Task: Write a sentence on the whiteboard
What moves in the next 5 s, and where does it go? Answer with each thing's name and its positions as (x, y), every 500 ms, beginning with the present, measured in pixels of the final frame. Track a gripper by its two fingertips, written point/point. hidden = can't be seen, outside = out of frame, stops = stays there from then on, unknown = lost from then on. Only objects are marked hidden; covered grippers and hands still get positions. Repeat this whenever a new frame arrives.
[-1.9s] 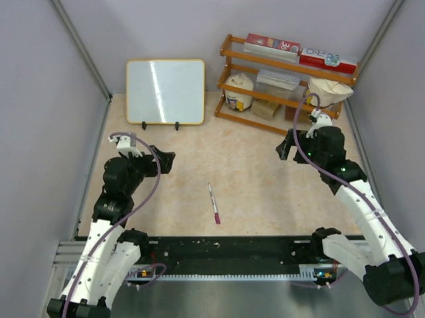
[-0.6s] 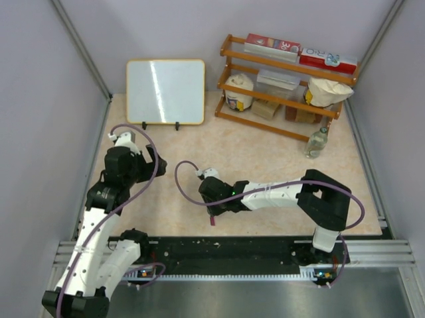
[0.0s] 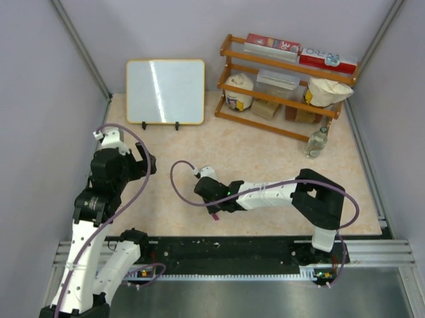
white marker with magenta cap: (207, 201) (218, 178) (232, 183) (233, 193) hidden hidden hidden (221, 199) (226, 190) (229, 185) (229, 184)
robot's left gripper: (129, 164)/(154, 158) (147, 164)/(170, 167) (201, 166)/(215, 187) (220, 175)/(222, 201) (225, 182)/(222, 200) (223, 190)/(222, 192) (220, 193)/(219, 195) (223, 203)/(224, 206) (235, 198)/(236, 200) (242, 201)/(242, 203) (242, 199)/(242, 201)
robot's right gripper: (210, 205)/(210, 205) (222, 182)/(222, 182) (235, 185)/(235, 185) (234, 195)/(234, 195) (235, 200)/(235, 200) (235, 200)/(235, 200) (231, 187)/(240, 183) (247, 166)/(257, 159) (244, 181)/(245, 165) (230, 184)/(229, 174) (227, 178)/(227, 173)

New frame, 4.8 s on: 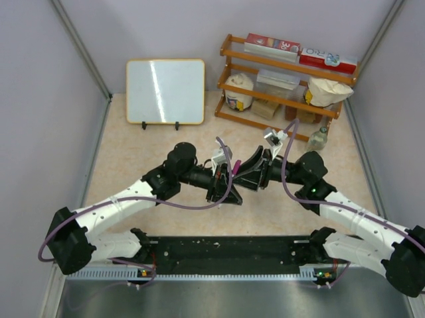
white marker with magenta cap: (230, 184) (227, 183) (225, 181) (224, 178) (223, 179) (225, 185) (226, 186) (227, 185) (228, 181) (243, 169) (254, 164)
robot's left gripper: (242, 201)/(242, 202) (240, 199)/(240, 201) (231, 195)/(233, 204) (228, 197)/(228, 197) (222, 201)/(222, 202) (221, 209)/(222, 210) (222, 210)/(222, 211) (221, 210)/(221, 211) (216, 198)/(220, 213) (194, 168)/(212, 172) (171, 142)/(191, 137)
robot's right gripper: (228, 179)/(228, 174) (226, 175)/(226, 174) (226, 170)/(226, 170) (227, 167)/(227, 167) (226, 184)/(227, 168) (224, 190)/(222, 177) (220, 192)/(219, 187) (219, 190)/(219, 189) (221, 186)/(221, 185) (246, 164)/(247, 164) (249, 162)/(250, 162)

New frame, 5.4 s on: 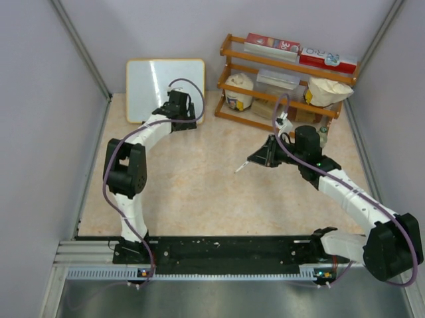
white marker with magenta cap: (253, 158) (255, 158) (255, 158) (256, 158) (256, 158) (257, 160) (262, 165) (272, 176) (277, 184) stops
yellow-framed whiteboard: (165, 92) (165, 92) (165, 92) (165, 92) (161, 99) (164, 114) (185, 130) (211, 137) (223, 140) stops
robot's left gripper: (173, 129)/(191, 126) (169, 129)/(183, 127) (174, 122)/(184, 121) (176, 124)/(177, 124) (177, 129)/(177, 129) (179, 148)/(179, 148) (203, 165)/(203, 165) (230, 174)/(230, 174) (241, 177)/(250, 177) (227, 177)/(244, 179) (193, 191)/(208, 190)
robot's right gripper: (249, 158)/(249, 158) (251, 158)/(251, 158) (252, 158)/(252, 158) (252, 158)/(252, 158) (252, 158)/(252, 158) (253, 160)/(254, 160) (257, 163)/(258, 163) (269, 176)/(269, 176) (274, 185)/(274, 185) (274, 185)/(274, 185) (270, 182)/(271, 182)

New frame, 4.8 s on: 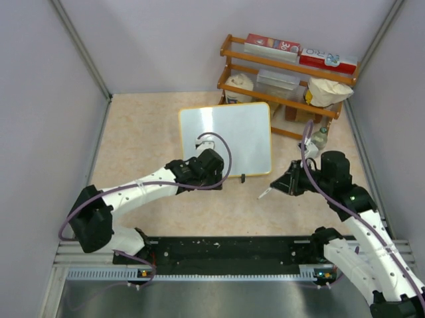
yellow-framed whiteboard: (225, 141) (225, 141) (225, 141) (226, 140) (233, 150) (242, 172) (244, 177) stops
robot's left gripper: (203, 183)/(219, 183) (195, 191)/(209, 191) (200, 183)/(209, 182) (205, 181)/(207, 181) (210, 190)/(213, 190) (215, 214)/(217, 214) (217, 224)/(229, 226) (221, 227)/(237, 231) (228, 201)/(249, 208) (202, 164)/(218, 163) (182, 166)/(196, 162)

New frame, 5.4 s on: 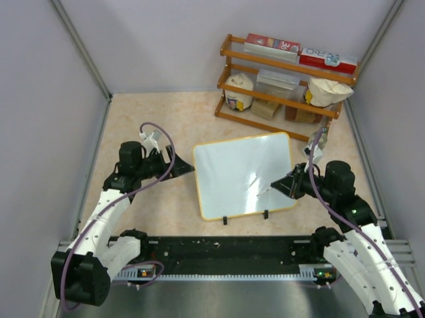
white marker with magenta cap: (276, 183) (276, 183) (272, 180) (267, 176) (261, 172) (259, 170) (258, 170) (258, 169) (258, 169) (255, 169) (246, 164)
robot's left gripper: (181, 172)/(193, 168) (182, 173)/(194, 170) (182, 167)/(194, 164) (190, 161)/(197, 159) (201, 162)/(204, 163) (205, 170)/(205, 170) (203, 172)/(206, 173) stops
robot's right gripper: (273, 183)/(273, 183) (272, 183)/(273, 183) (270, 180)/(270, 180) (260, 172)/(260, 171) (258, 171)/(258, 171) (254, 171)/(254, 171) (254, 171)/(254, 171) (253, 170)/(254, 170) (253, 170)/(254, 170) (253, 170)/(253, 170) (241, 166)/(242, 166)

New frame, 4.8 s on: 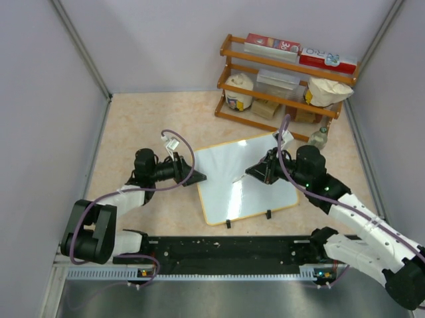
white marker with magenta cap: (252, 169) (241, 158) (232, 152) (228, 148) (228, 146) (230, 145) (232, 144) (228, 147) (228, 149) (229, 151) (230, 152)
robot's right gripper: (247, 170)/(248, 169) (235, 160)/(236, 160) (226, 152)/(226, 152) (221, 150)/(222, 149) (221, 149)/(222, 148) (223, 146)/(224, 146) (224, 146)/(225, 145) (220, 149)/(221, 149) (220, 151)/(221, 151) (221, 157)/(222, 157) (222, 163)/(223, 162)

